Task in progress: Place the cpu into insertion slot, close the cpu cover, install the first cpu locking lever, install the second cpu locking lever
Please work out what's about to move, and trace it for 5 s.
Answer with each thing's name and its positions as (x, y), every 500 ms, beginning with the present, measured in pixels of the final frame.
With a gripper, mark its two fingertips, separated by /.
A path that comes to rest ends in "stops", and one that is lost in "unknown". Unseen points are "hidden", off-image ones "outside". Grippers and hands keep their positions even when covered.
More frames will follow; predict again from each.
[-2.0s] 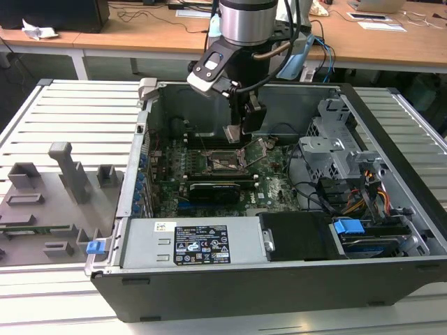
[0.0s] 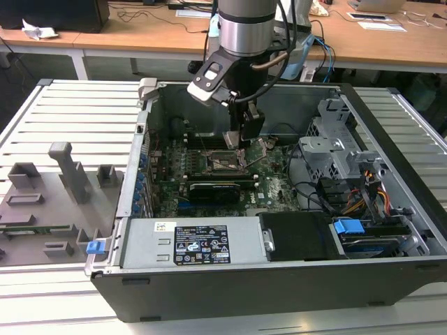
square silver CPU: (234, 140) (234, 140) (234, 141) (233, 142) (233, 143) (233, 145) (232, 148) stops
gripper: (243, 148)/(236, 133) (243, 149)/(236, 134) (243, 150)/(236, 135) (243, 151)/(236, 136) (242, 152)/(235, 137) (242, 153)/(235, 139) (240, 159)/(235, 144) (239, 159)/(234, 144) stops

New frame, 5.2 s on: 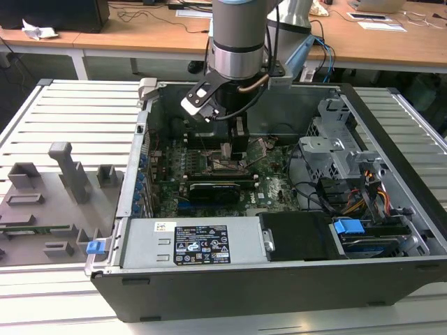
square silver CPU: (230, 151) (229, 152) (228, 152) (227, 152) (226, 152) (225, 154) (224, 155) (223, 156) stops
gripper: (236, 160)/(233, 146) (235, 161)/(233, 146) (234, 161)/(232, 146) (233, 161)/(231, 146) (232, 160)/(230, 146) (231, 161)/(229, 147) (229, 163)/(227, 149) (227, 164)/(225, 150) (226, 165)/(224, 151) stops

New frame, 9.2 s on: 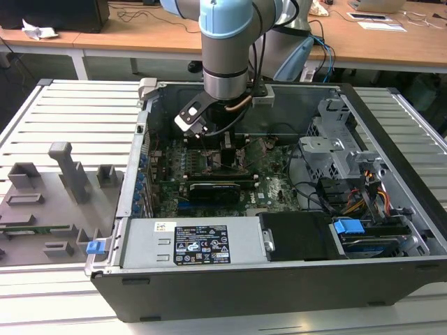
gripper: (226, 169)/(224, 153) (226, 166)/(224, 150) (226, 163)/(225, 151) (226, 159)/(225, 157) (226, 157)/(226, 157) (226, 157)/(226, 157) (226, 156)/(226, 156) (226, 153)/(226, 153) (226, 150)/(226, 149) (227, 151)/(227, 150) (233, 150)/(233, 150)

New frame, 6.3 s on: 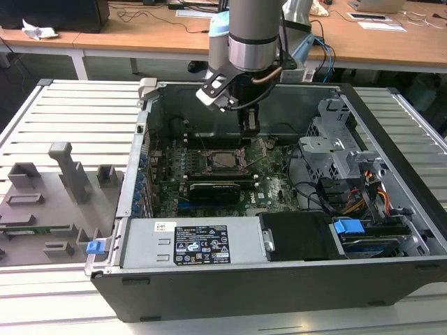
gripper: (244, 146)/(243, 146) (248, 144)/(247, 144) (254, 144)/(254, 144) (260, 144)/(260, 144) (263, 144)/(263, 144) (269, 144)/(269, 144) (273, 145)/(273, 145) (274, 147)/(274, 147) (274, 149)/(273, 148) (269, 149)/(269, 148) (265, 148)/(265, 148)

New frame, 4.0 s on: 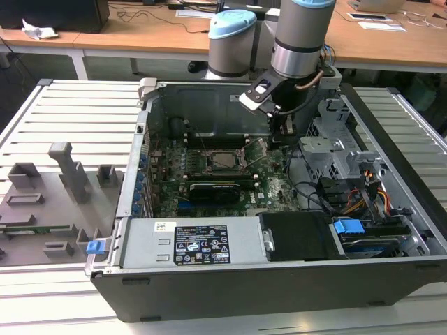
metal CPU cover frame: (254, 153) (252, 152) (250, 151) (248, 150) (247, 149) (246, 149) (244, 149) (242, 150) (234, 154) (227, 159) (226, 160)
gripper: (274, 149)/(273, 148) (269, 149)/(269, 148) (265, 148)/(265, 148) (262, 149)/(262, 148) (260, 149)/(260, 148) (259, 149)/(259, 148) (257, 149)/(257, 148) (255, 149)/(254, 148) (251, 149)/(251, 149) (247, 150)/(247, 149) (243, 150)/(243, 150)

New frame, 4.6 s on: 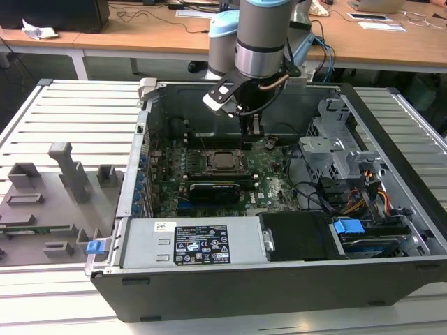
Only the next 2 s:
gripper: (246, 150)/(246, 149) (242, 150)/(242, 150) (238, 151)/(238, 150) (232, 151)/(232, 151) (228, 151)/(228, 151)

